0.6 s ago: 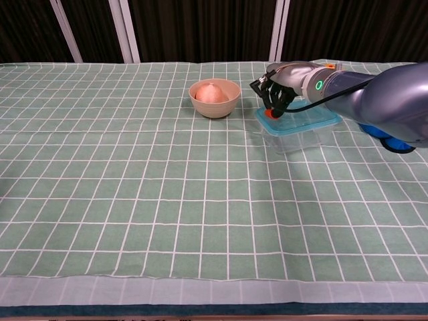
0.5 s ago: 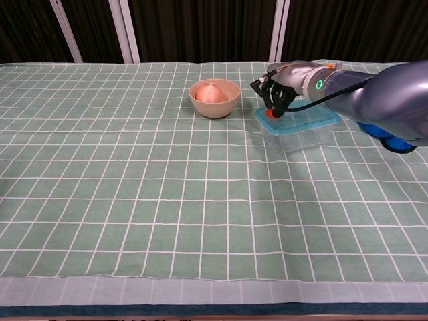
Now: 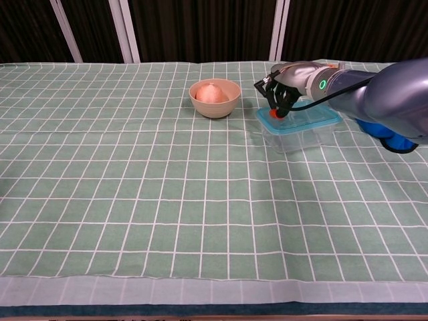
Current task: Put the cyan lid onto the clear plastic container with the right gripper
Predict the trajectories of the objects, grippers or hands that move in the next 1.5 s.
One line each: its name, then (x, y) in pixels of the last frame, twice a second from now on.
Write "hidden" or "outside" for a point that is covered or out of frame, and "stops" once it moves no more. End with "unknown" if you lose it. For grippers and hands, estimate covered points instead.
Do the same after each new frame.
robot's right hand: (283, 109) (282, 114) (273, 86) (313, 25)

